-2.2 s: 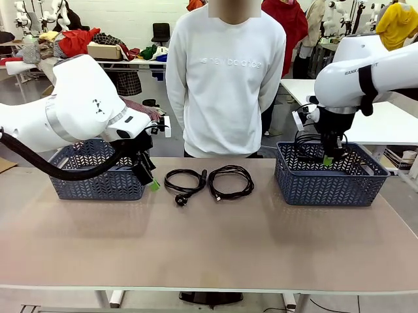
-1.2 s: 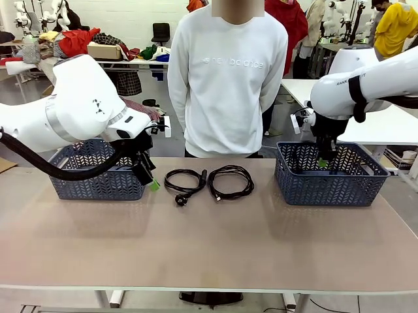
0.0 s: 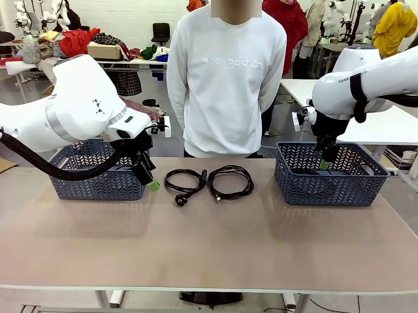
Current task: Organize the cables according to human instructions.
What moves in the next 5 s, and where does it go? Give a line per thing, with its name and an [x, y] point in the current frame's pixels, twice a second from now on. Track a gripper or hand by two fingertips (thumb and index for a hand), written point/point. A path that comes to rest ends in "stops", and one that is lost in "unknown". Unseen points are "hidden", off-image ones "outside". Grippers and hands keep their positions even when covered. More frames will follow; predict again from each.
hand on the left: outside outside outside outside outside [186, 153]/[182, 160] [187, 137]/[182, 144] [166, 133]/[159, 143] [145, 129]/[136, 142] [129, 126]/[118, 141] [128, 129]/[119, 144]
robot's left gripper: [156, 188]/[154, 169] [156, 188]/[154, 169] [156, 188]/[154, 169] [156, 188]/[154, 169] [156, 188]/[154, 169] [156, 188]/[154, 169] [156, 188]/[154, 169] [156, 188]/[154, 169] [156, 188]/[154, 169] [156, 188]/[154, 169] [168, 186]/[162, 168]
robot's right gripper: [319, 152]/[323, 168] [318, 152]/[322, 167] [314, 148]/[311, 162] [293, 154]/[286, 169] [282, 163]/[276, 181] stops

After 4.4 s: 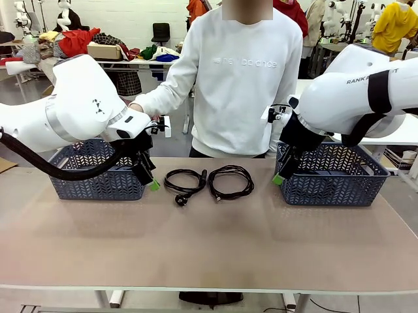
hand on the left: [129, 125]/[118, 141] [128, 128]/[119, 144] [127, 131]/[119, 147] [128, 132]/[120, 148] [130, 132]/[121, 148] [131, 132]/[123, 148] [132, 132]/[124, 148] stops
robot's left gripper: [156, 188]/[154, 169] [163, 187]/[159, 169] [187, 183]/[177, 167] [196, 185]/[186, 169] [197, 185]/[187, 169] [199, 188]/[188, 172] [203, 192]/[190, 178] [205, 193]/[191, 179] [204, 192]/[191, 179] [205, 194]/[191, 180] [204, 194]/[192, 182]

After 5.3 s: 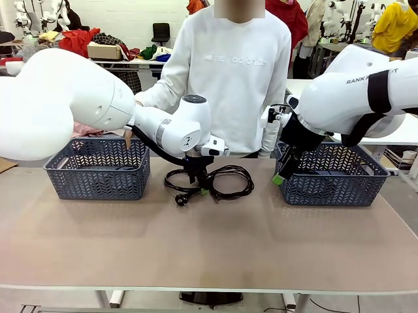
black power cord with round plug: [185, 185] [185, 184] [185, 182] [186, 177] [185, 160] [175, 139] [159, 132] [149, 133] [149, 133] [135, 129] [108, 127]
hand on the left: [136, 132]/[128, 149] [136, 132]/[129, 149] [137, 132]/[129, 149] [146, 128]/[139, 142] [169, 133]/[164, 144] [184, 157]/[180, 165] [183, 166]/[179, 173] [179, 166]/[175, 173] outside outside outside
robot's left gripper: [203, 193]/[195, 185] [201, 191]/[197, 186] [197, 188]/[196, 187] [197, 184]/[195, 181] [199, 166]/[196, 163] [184, 142]/[183, 139] [159, 136]/[159, 133] [154, 137]/[154, 135] [156, 138]/[156, 135] [141, 133]/[142, 130] [111, 132]/[112, 129]

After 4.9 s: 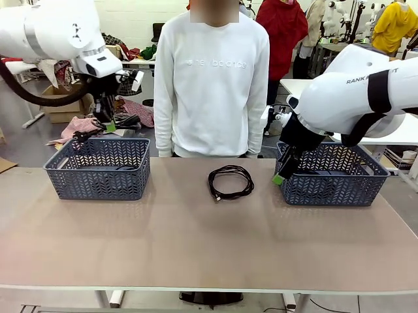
black power cord with round plug: [108, 125] [108, 136] [105, 140] [106, 141] [107, 153] [108, 161] [110, 169] [111, 172] stops
robot's left gripper: [113, 130]/[115, 127] [111, 141]/[112, 138] [108, 146]/[109, 143] [108, 146]/[109, 144] [106, 150]/[109, 141] [104, 152]/[109, 136] [103, 155]/[108, 139] [104, 155]/[109, 139] [119, 153]/[121, 138] [135, 165]/[135, 149] [141, 183]/[139, 166]

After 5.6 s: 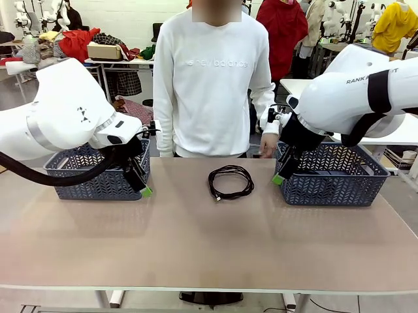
hand on the right: [261, 153]/[265, 160] outside [302, 140]/[312, 156] [303, 139]/[312, 155] [307, 136]/[317, 151] [310, 135]/[321, 151] stops
robot's right gripper: [282, 164]/[276, 182] [282, 164]/[276, 182] [282, 164]/[276, 182] [282, 164]/[276, 182] [281, 166]/[274, 183] [256, 169]/[240, 180] [236, 167]/[215, 174] [235, 167]/[214, 173] [235, 170]/[214, 176] [226, 177]/[202, 181] [225, 179]/[201, 183]

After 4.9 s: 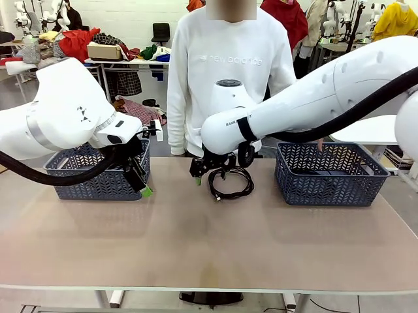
coiled black cable with silver connector: [231, 183] [231, 183] [231, 183] [231, 183] [231, 183] [231, 183] [231, 179] [232, 169] [232, 160] [248, 146] [263, 134]
hand on the right: [310, 136]/[320, 152] [310, 136]/[320, 152] [310, 136]/[320, 151] [310, 136]/[320, 151] [311, 136]/[321, 151] [311, 136]/[320, 152] [303, 139]/[312, 154] [285, 147]/[292, 158] [267, 155]/[272, 162] outside outside
robot's right gripper: [223, 179]/[199, 183] [226, 182]/[202, 184] [226, 183]/[202, 186] [225, 185]/[201, 187] [221, 187]/[198, 188] [215, 188]/[203, 188] [210, 188]/[209, 188] [211, 187]/[208, 187] [214, 167]/[211, 168] [235, 154]/[232, 155] [263, 142]/[261, 144]

